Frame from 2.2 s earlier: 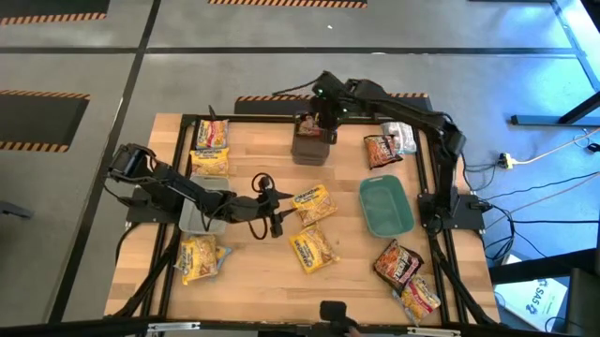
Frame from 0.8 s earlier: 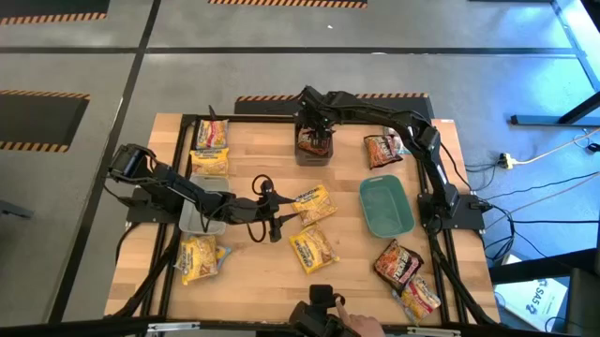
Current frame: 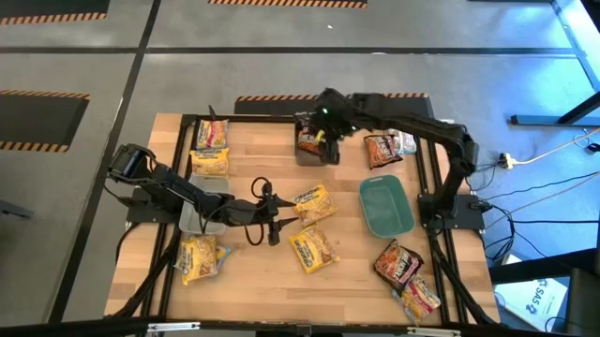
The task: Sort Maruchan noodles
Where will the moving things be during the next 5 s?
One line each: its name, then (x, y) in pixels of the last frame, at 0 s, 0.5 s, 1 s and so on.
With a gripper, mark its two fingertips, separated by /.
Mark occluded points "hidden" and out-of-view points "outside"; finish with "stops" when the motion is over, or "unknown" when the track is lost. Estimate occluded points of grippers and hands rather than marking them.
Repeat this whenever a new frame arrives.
black and red noodle packet: (398, 265) (398, 265) (398, 265) (395, 265) (382, 265) (362, 254) (342, 243) (334, 239) stops
yellow noodle packet: (314, 249) (314, 249) (314, 249) (314, 249) (314, 249) (310, 249) (305, 249) (302, 249) (297, 251) (290, 257) (289, 259)
robot's left gripper: (297, 207)/(299, 219) (296, 213)/(297, 225) (297, 213)/(298, 225) (295, 223)/(296, 236) (295, 224)/(296, 236) (296, 223)/(296, 235) (312, 226)/(313, 239) (320, 227)/(321, 239) (318, 240)/(318, 251) (313, 246)/(311, 258) (323, 237)/(321, 249)
robot's right gripper: (316, 148)/(317, 134) (338, 207)/(337, 192) (374, 247)/(377, 233) (398, 281)/(404, 270) (378, 280)/(383, 268) (351, 269)/(353, 256) (335, 260)/(336, 246) (350, 257)/(353, 243) (343, 238)/(348, 225) (343, 244)/(347, 230) (347, 259)/(355, 250)

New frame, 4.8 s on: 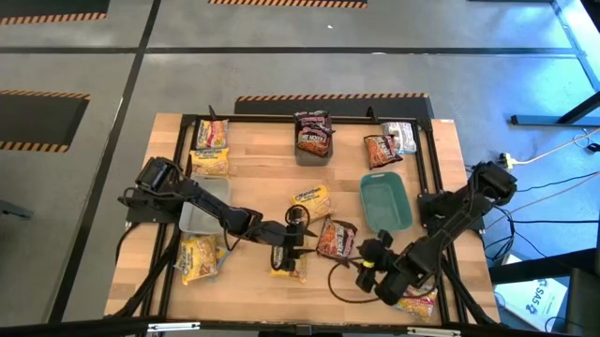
robot's right gripper: (349, 260)/(356, 248) (346, 257)/(354, 248) (349, 255)/(358, 246) (341, 250)/(349, 243) (340, 256)/(347, 247) (349, 259)/(355, 247) (348, 256)/(353, 243) (339, 249)/(347, 239) (341, 249)/(349, 239) (337, 247)/(348, 236) (336, 241)/(343, 233)

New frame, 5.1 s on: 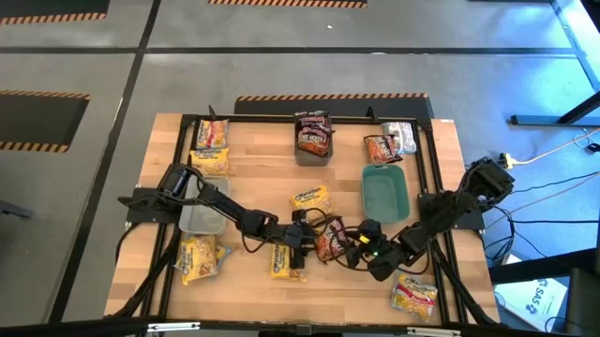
black and red noodle packet: (332, 240) (329, 242) (326, 247) (327, 246) (328, 246) (328, 245) (328, 245) (328, 245) (327, 246) (328, 241) (324, 218)
robot's left gripper: (318, 235)/(318, 247) (317, 236)/(317, 248) (316, 234)/(317, 246) (315, 235)/(315, 247) (313, 236)/(314, 248) (313, 236)/(313, 248) (313, 236)/(313, 248) (313, 236)/(313, 248) (313, 239)/(313, 251) (298, 241)/(296, 253) (291, 233)/(289, 246)
robot's right gripper: (336, 240)/(342, 234) (338, 240)/(340, 238) (340, 245)/(341, 243) (338, 252)/(345, 240) (341, 254)/(347, 241) (343, 253)/(349, 242) (339, 244)/(347, 235) (327, 245)/(335, 237) (328, 243)/(331, 239) (330, 239)/(332, 235) (327, 217)/(329, 212)

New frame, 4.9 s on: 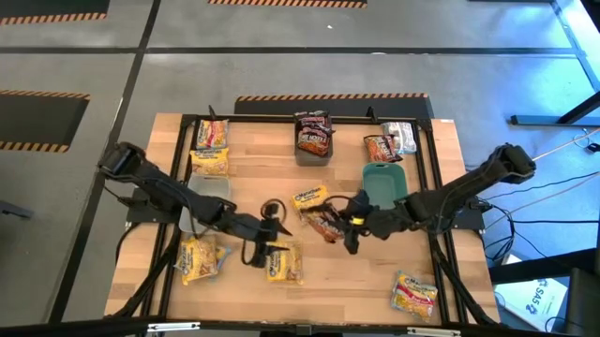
black and red noodle packet: (324, 223) (324, 184) (318, 146) (314, 139) (314, 142) (316, 146) stops
black and red noodle packet: (382, 151) (382, 151) (382, 151) (382, 151) (382, 151) (382, 151) (382, 151) (382, 151) (382, 151) (381, 150) (365, 160)
robot's left gripper: (292, 235)/(289, 248) (289, 219)/(287, 232) (288, 197)/(289, 209) (288, 188)/(290, 200) stops
robot's right gripper: (328, 221)/(330, 216) (324, 187)/(326, 181) (324, 139)/(326, 133) (316, 129)/(317, 123) (317, 143)/(317, 138) (316, 146)/(316, 138) (314, 141)/(315, 128) (349, 115)/(356, 104) (374, 129)/(383, 123) (380, 145)/(382, 144) (360, 156)/(360, 155)

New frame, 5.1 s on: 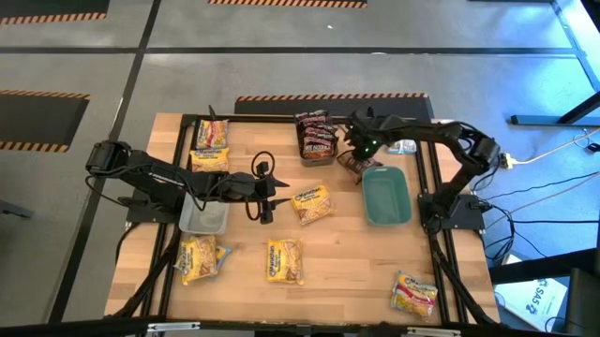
black and red noodle packet: (360, 164) (350, 179) (343, 186) (336, 191) (334, 194) (335, 203) (336, 209) (335, 210) (328, 219) (334, 223) (337, 227)
yellow noodle packet: (312, 204) (312, 204) (311, 208) (308, 208) (299, 200) (289, 191) stops
robot's left gripper: (289, 186)/(291, 198) (289, 187)/(291, 199) (301, 200)/(303, 211) (305, 204)/(307, 214) (283, 186)/(288, 196) (288, 183)/(293, 192) (318, 200)/(321, 211) (325, 205)/(327, 216) (320, 219)/(322, 231) stops
robot's right gripper: (354, 160)/(355, 159) (346, 176)/(346, 175) (333, 184)/(333, 183) (330, 187)/(330, 186) (338, 194)/(339, 193) (328, 217)/(328, 216) (341, 209)/(341, 208) (348, 211)/(352, 201) (339, 215)/(344, 201) (334, 223)/(340, 212) (344, 230)/(351, 220)

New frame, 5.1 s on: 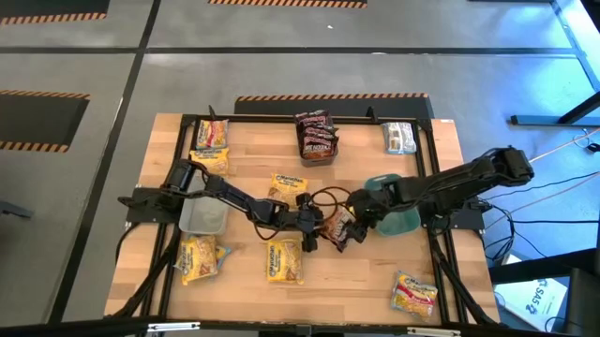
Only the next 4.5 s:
black and red noodle packet: (337, 228) (335, 228) (329, 232) (326, 236) (325, 238) (324, 240) (324, 242) (326, 243) stops
robot's left gripper: (321, 217)/(322, 228) (323, 218)/(323, 230) (321, 229)/(320, 240) (317, 231)/(317, 243) (315, 231)/(315, 243) (314, 230)/(315, 242) (315, 227)/(316, 239) (318, 226)/(319, 238) (319, 225)/(320, 237) (310, 221)/(311, 232)
robot's right gripper: (346, 236)/(353, 227) (349, 238)/(353, 225) (346, 243)/(351, 229) (345, 231)/(351, 216) (335, 233)/(343, 223) (334, 241)/(340, 231) (332, 242)/(339, 231) (331, 239)/(342, 228) (330, 247)/(339, 237) (330, 244)/(333, 239)

